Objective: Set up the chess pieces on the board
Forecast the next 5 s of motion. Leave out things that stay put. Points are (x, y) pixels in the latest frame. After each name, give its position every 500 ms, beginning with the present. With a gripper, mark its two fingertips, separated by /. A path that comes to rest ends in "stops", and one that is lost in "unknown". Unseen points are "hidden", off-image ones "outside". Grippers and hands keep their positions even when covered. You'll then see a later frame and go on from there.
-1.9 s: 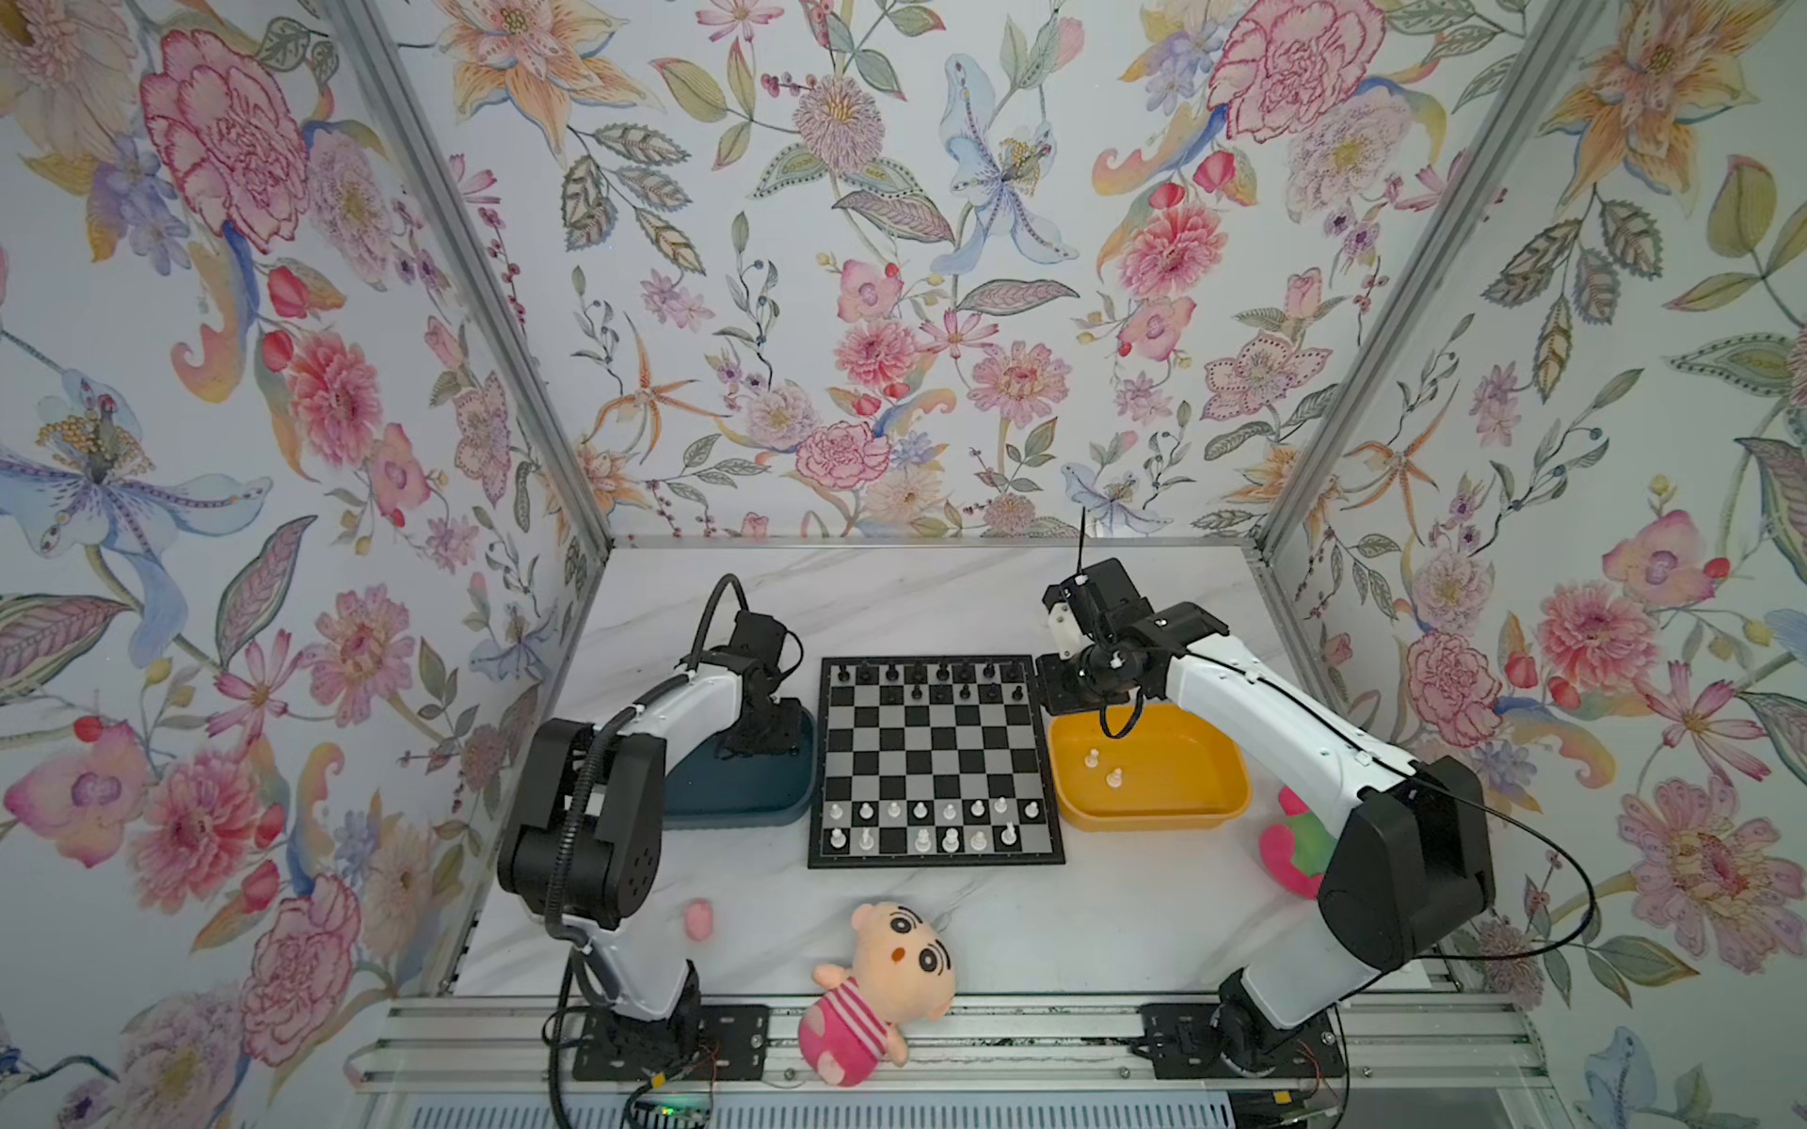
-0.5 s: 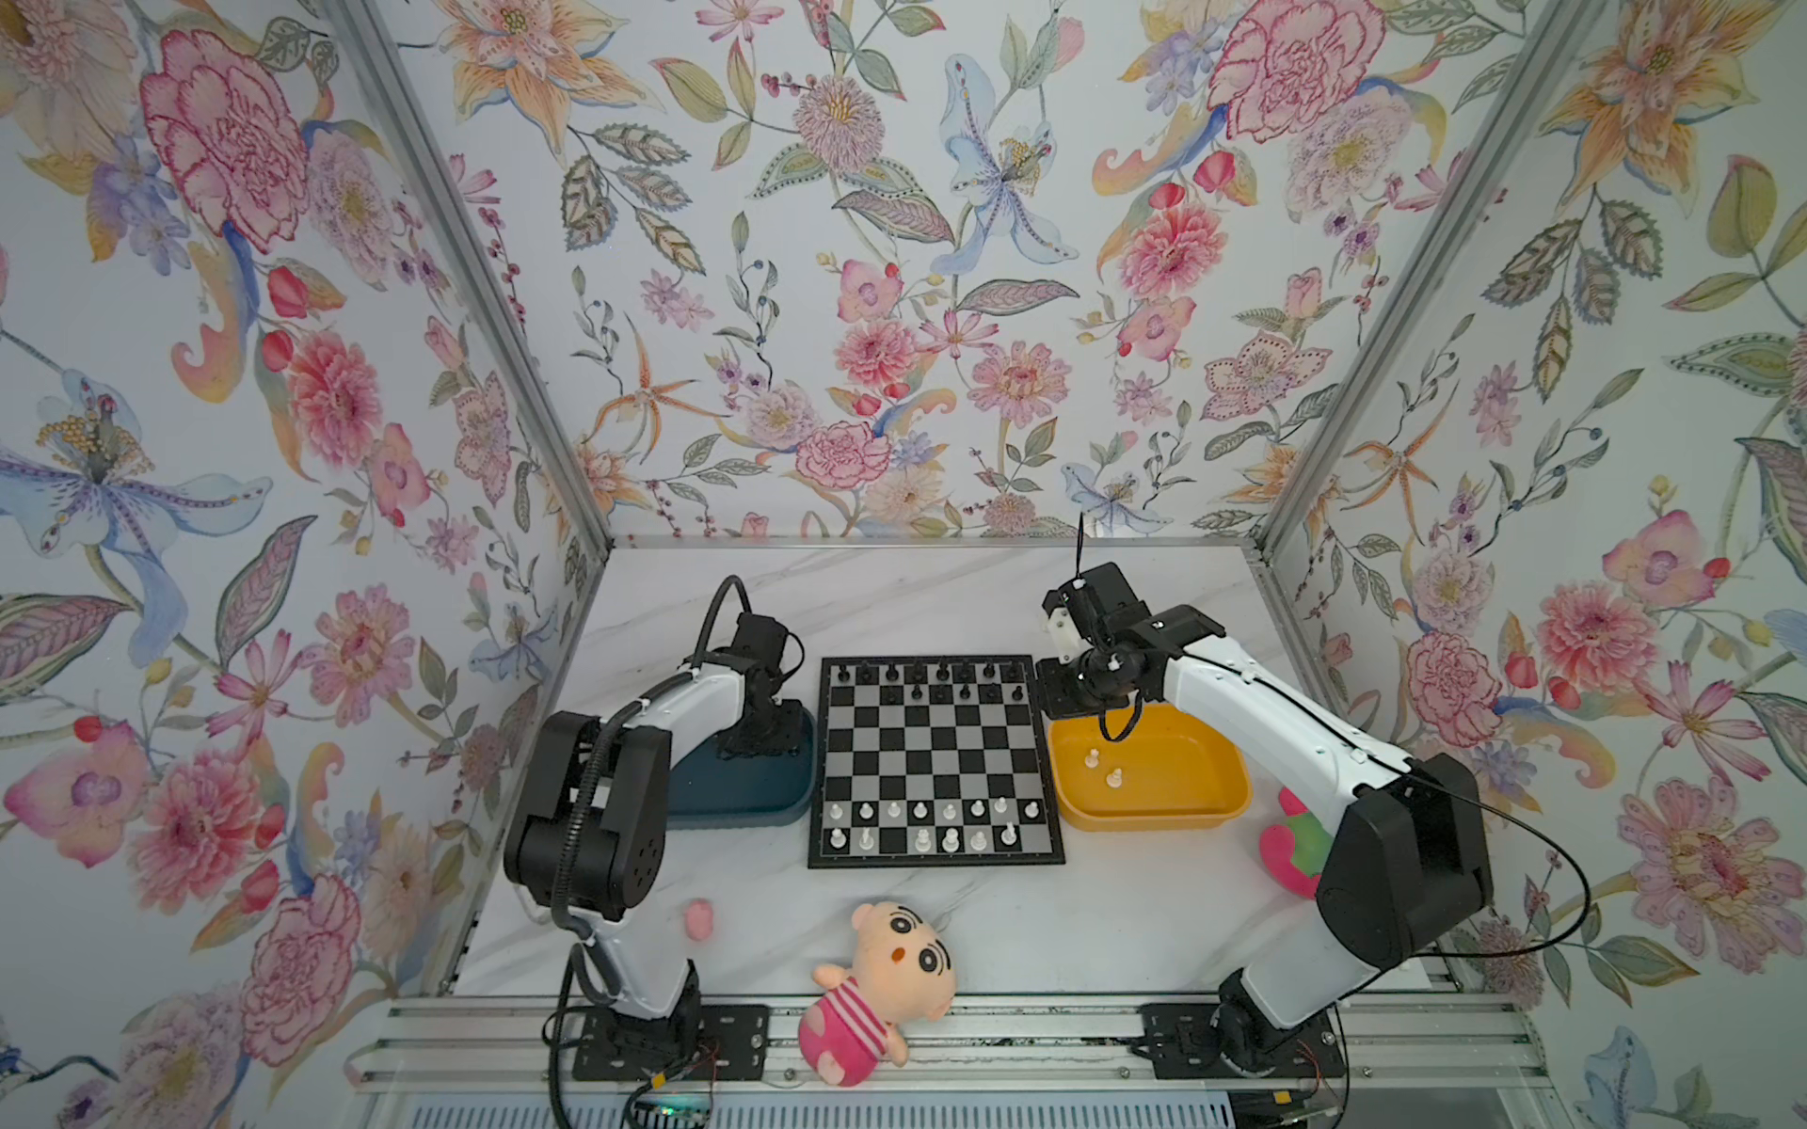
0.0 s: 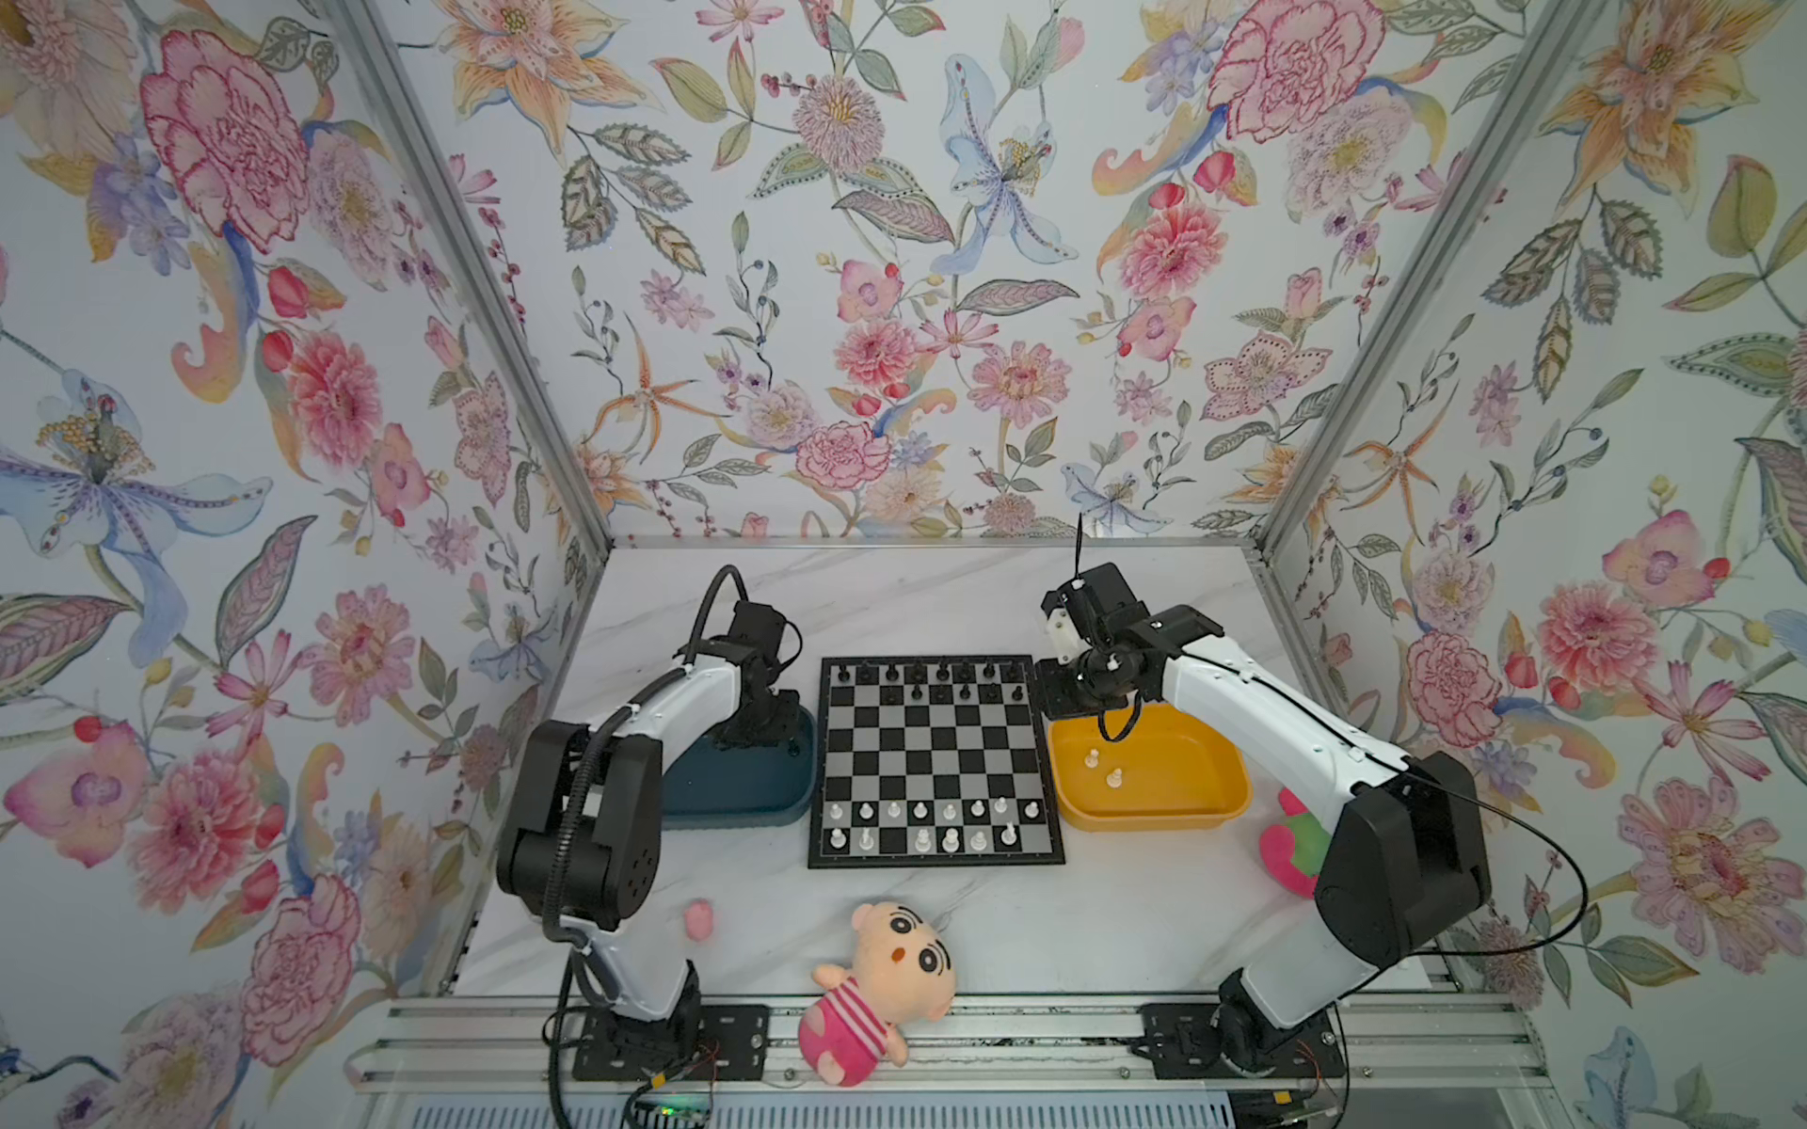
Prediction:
robot's left gripper: (767, 734)/(773, 734) (766, 693)/(772, 694) (813, 664)/(819, 665) (843, 674)/(849, 675) (857, 680)/(862, 681) (859, 688)/(864, 689) stops

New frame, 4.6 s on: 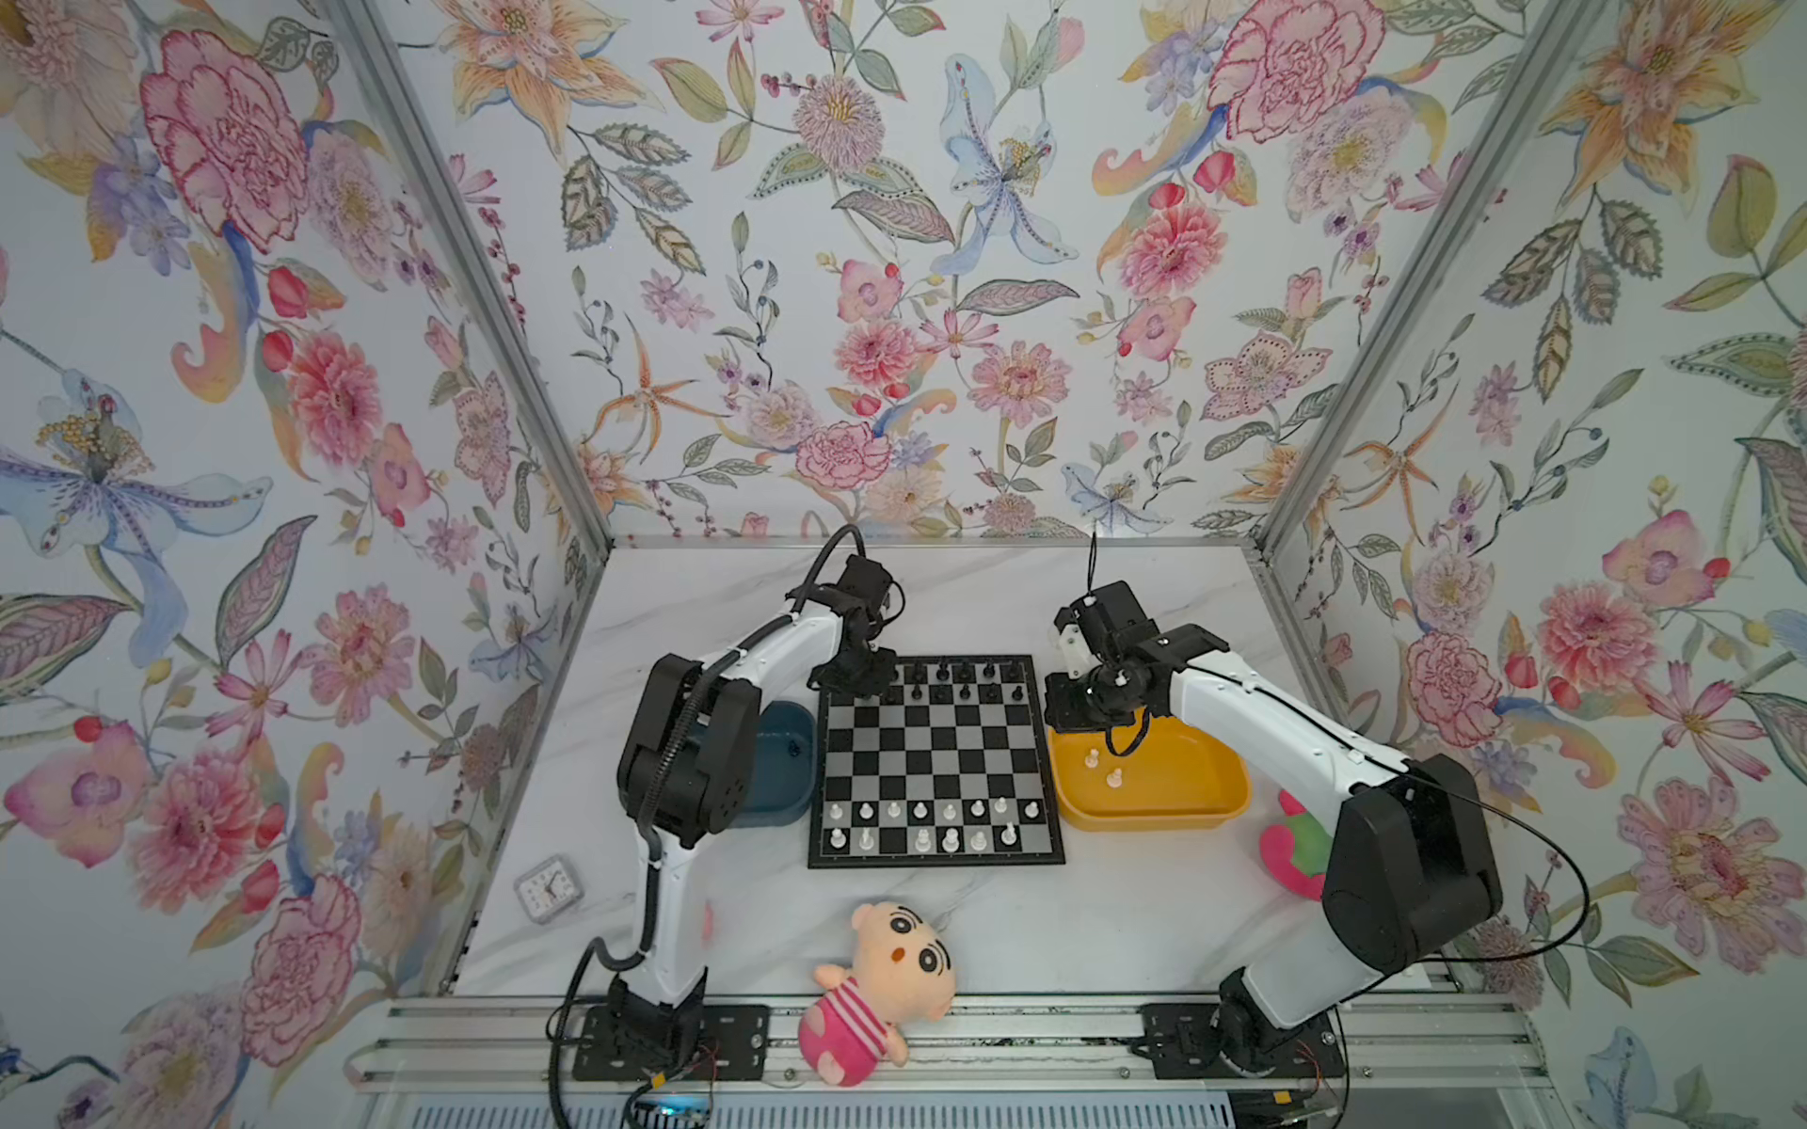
robot's left gripper: (865, 689)/(871, 690) (861, 688)/(874, 691) (861, 688)/(875, 691) (860, 681)/(875, 684) (861, 644)/(876, 648) (855, 607)/(872, 611) (823, 593)/(847, 599) stops
robot's right gripper: (1046, 718)/(1056, 717) (1047, 721)/(1057, 721) (1047, 721)/(1057, 721) (1047, 720)/(1057, 720) (1068, 708)/(1079, 708) (1097, 732)/(1109, 732) (1115, 754)/(1129, 755) (1103, 751)/(1118, 751) (1102, 755)/(1119, 756) (1111, 761)/(1129, 761) (1111, 768)/(1128, 768)

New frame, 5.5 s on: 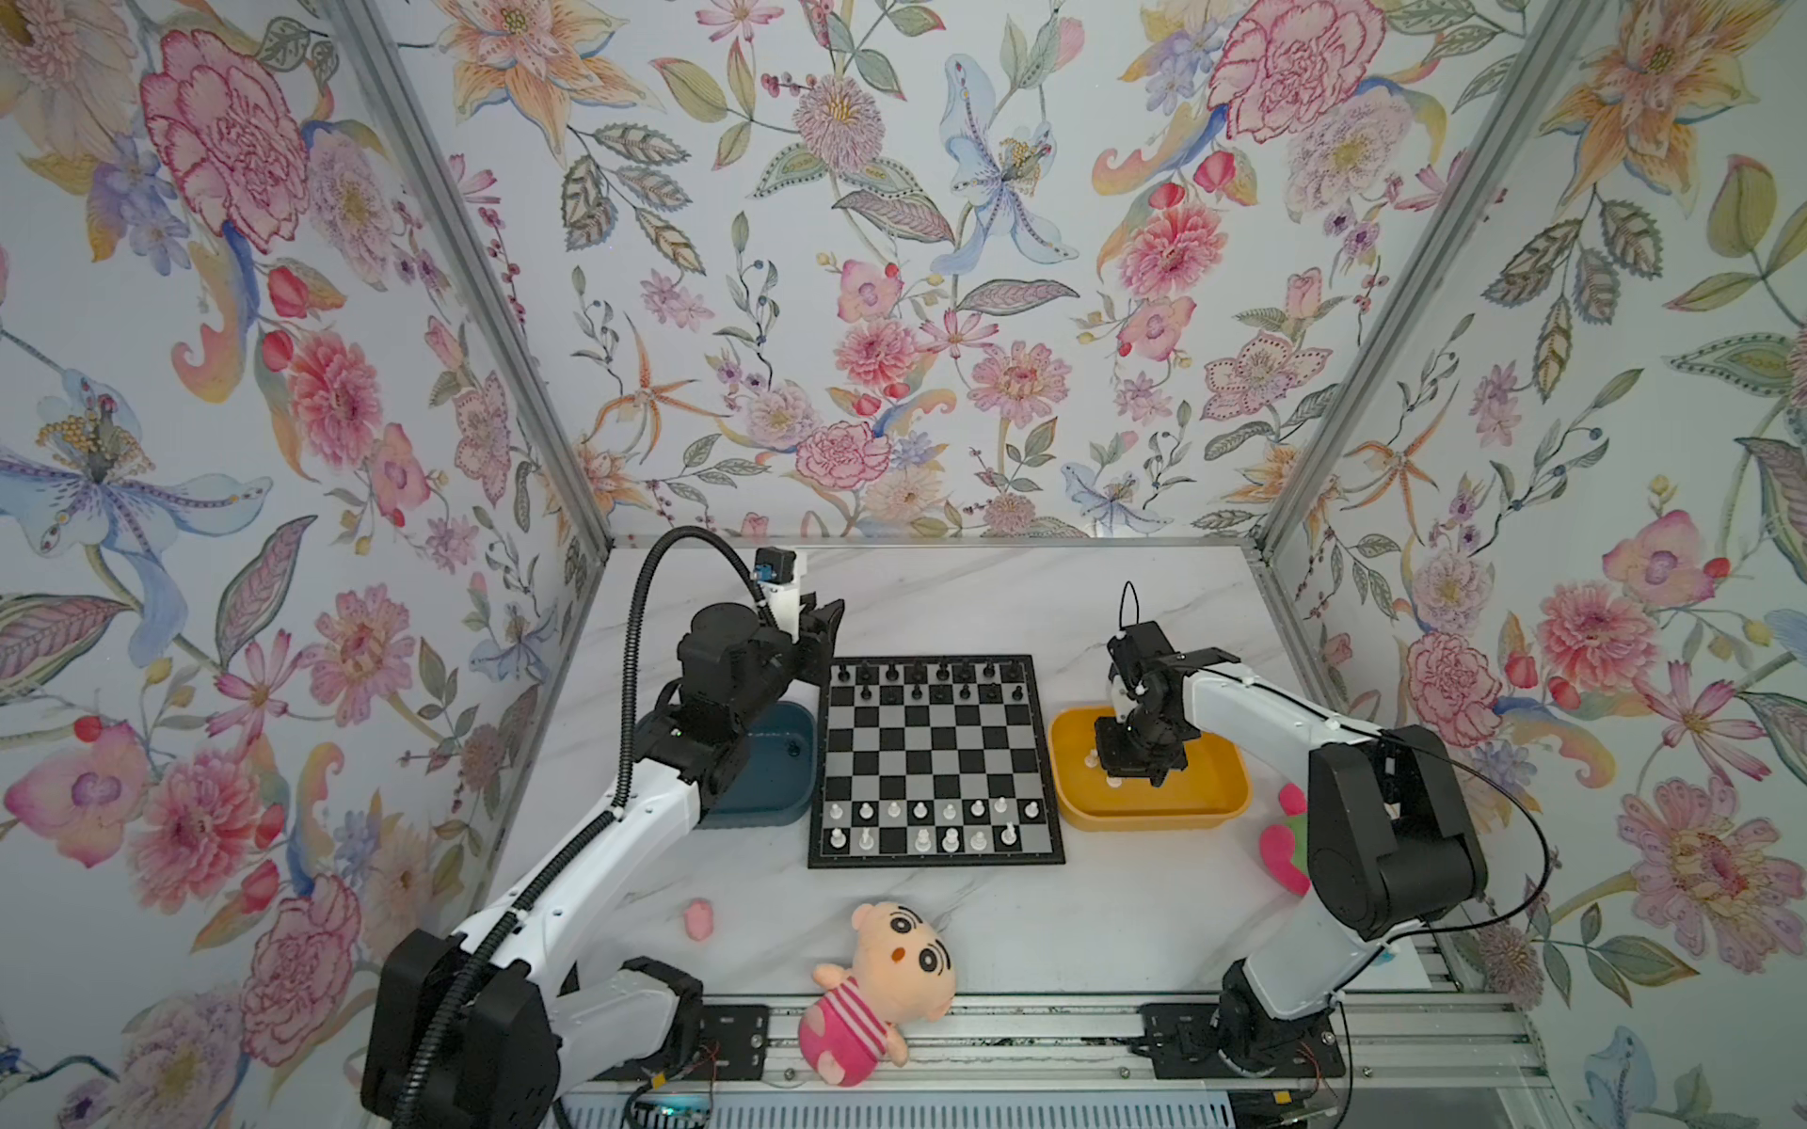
robot's left gripper: (815, 598)/(841, 604) (815, 598)/(841, 604) (815, 598)/(841, 604) (815, 598)/(841, 604) (807, 606)/(833, 612) (784, 620)/(809, 624) (741, 634)/(770, 635) (702, 633)/(733, 631) (679, 638)/(710, 634) stops
robot's right gripper: (1109, 772)/(1124, 773) (1109, 775)/(1121, 776) (1111, 775)/(1118, 775) (1115, 777)/(1119, 777) (1098, 741)/(1103, 740) (1013, 752)/(1018, 750) (918, 788)/(922, 785) (893, 818)/(897, 814) (892, 837)/(895, 833) stops

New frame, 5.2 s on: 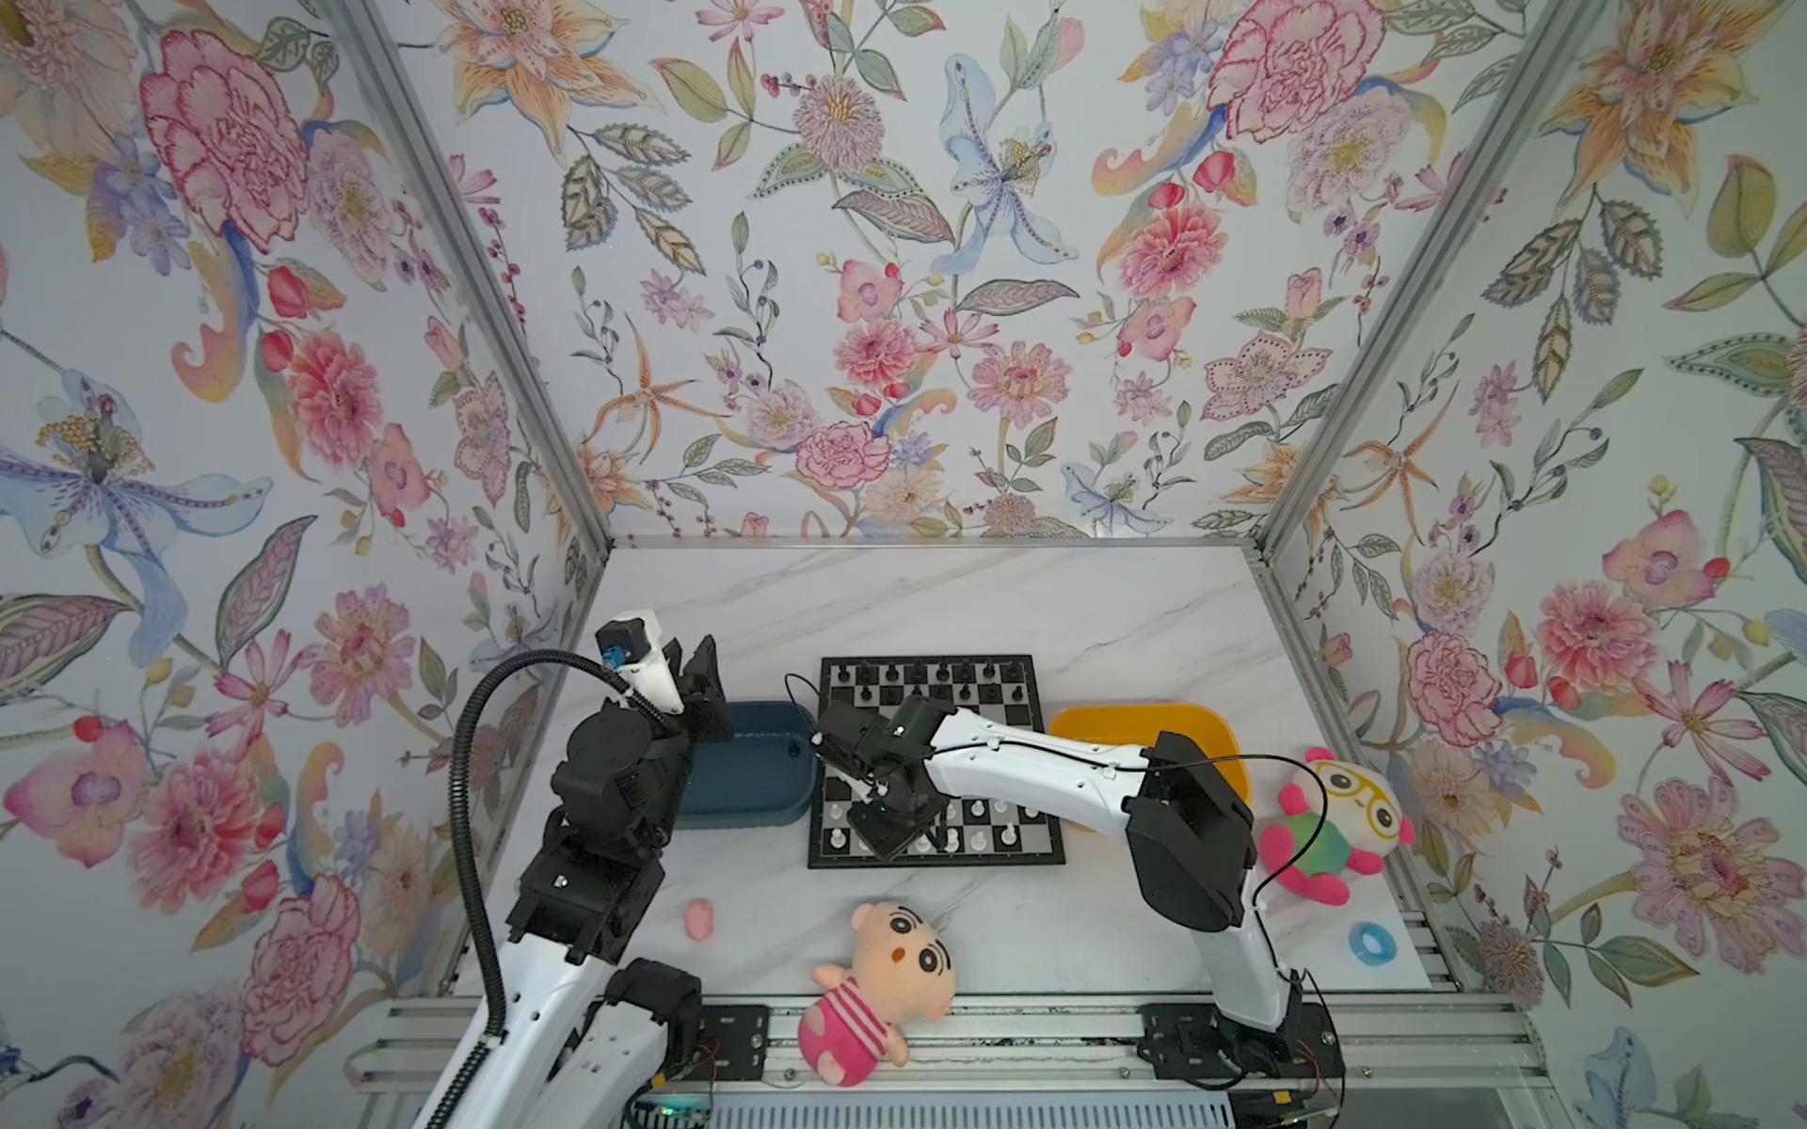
robot's right gripper: (889, 841)/(893, 837) (890, 839)/(894, 836) (892, 840)/(896, 837) (891, 840)/(895, 837) (890, 841)/(896, 836) (889, 844)/(899, 837) (889, 844)/(899, 836) (889, 844)/(901, 835) (887, 831)/(900, 822) (896, 812)/(910, 803) (910, 791)/(925, 782)

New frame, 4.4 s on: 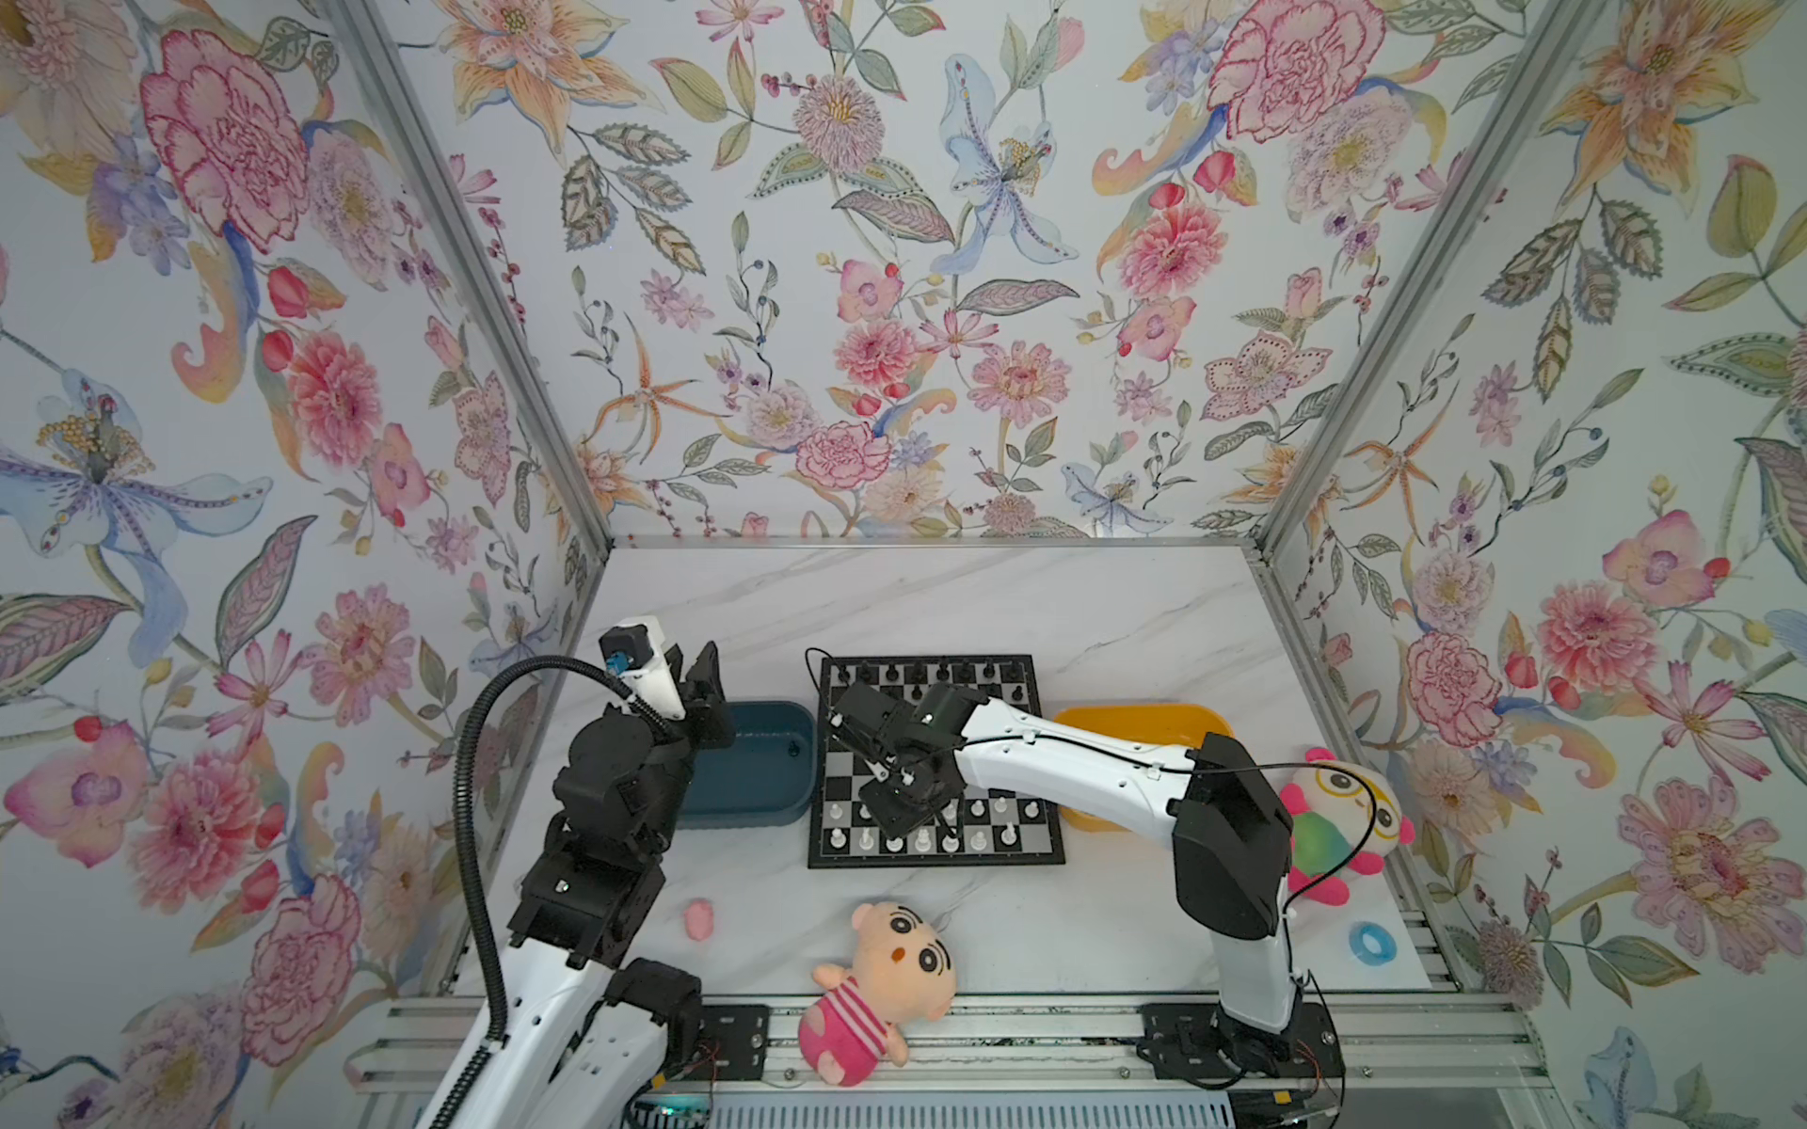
robot's left gripper: (681, 649)/(713, 646) (681, 649)/(714, 646) (682, 649)/(714, 646) (688, 649)/(720, 647) (712, 642)/(743, 640) (737, 608)/(766, 605) stops
robot's right gripper: (894, 818)/(908, 808) (909, 790)/(924, 781) (912, 792)/(926, 782) (961, 764)/(976, 756) (1073, 746)/(1090, 743) (1101, 739)/(1116, 737) (1093, 741)/(1107, 741) (1089, 752)/(1102, 751) stops

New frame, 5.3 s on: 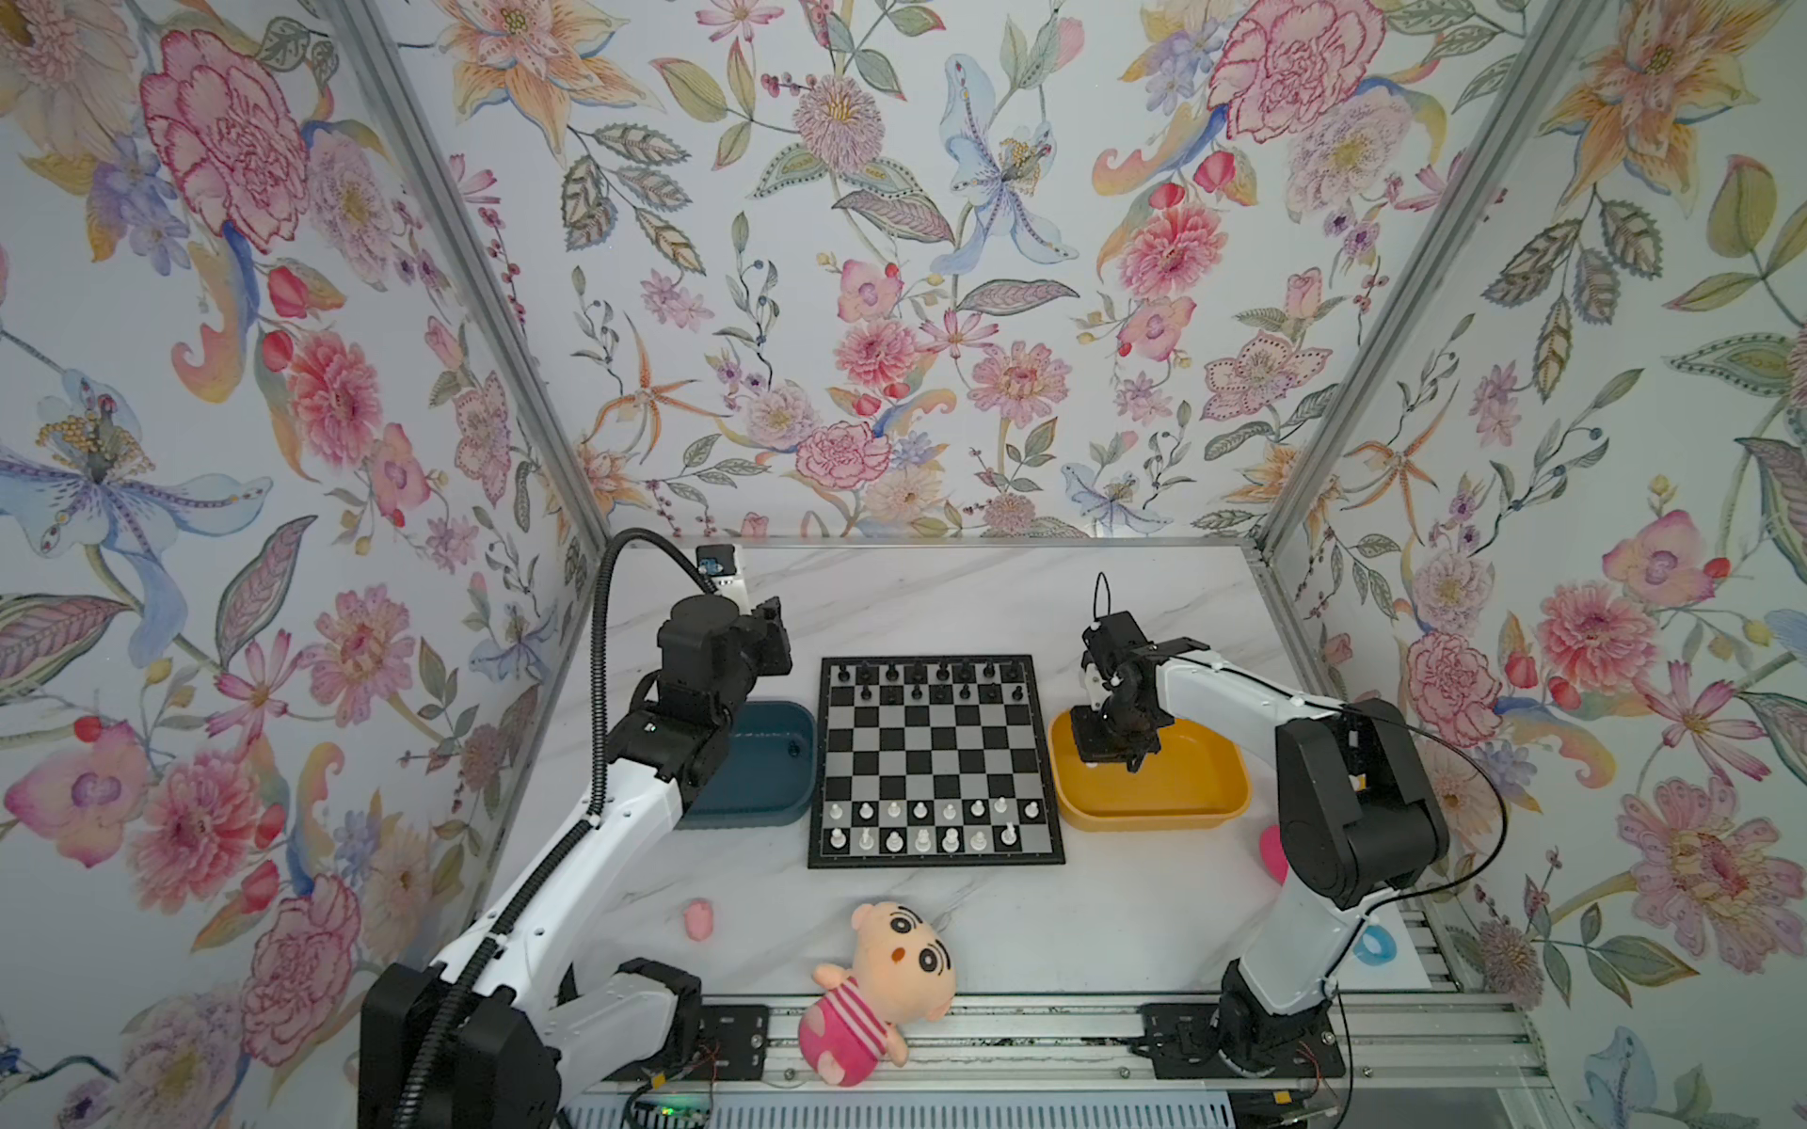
white chess piece: (1093, 759) hidden hidden hidden hidden hidden hidden hidden (1036, 838) stops
robot's left gripper: (748, 604)/(777, 602) (750, 609)/(779, 607) (752, 619)/(781, 618) (754, 628)/(782, 627) (754, 629)/(782, 629) (754, 630)/(782, 630) (754, 631)/(782, 631) (754, 631)/(782, 631) (744, 620)/(775, 619) (761, 693)/(784, 693) (779, 733)/(799, 732)
robot's right gripper: (1089, 758)/(1095, 758) (1082, 744)/(1087, 744) (1048, 759)/(1053, 758) (1037, 816)/(1042, 814) (1035, 832)/(1040, 830) (1032, 839)/(1037, 837) (1030, 842)/(1040, 839) (1030, 839)/(1046, 834) (1051, 766)/(1071, 762) (1072, 724)/(1091, 722) (1058, 717)/(1075, 715)

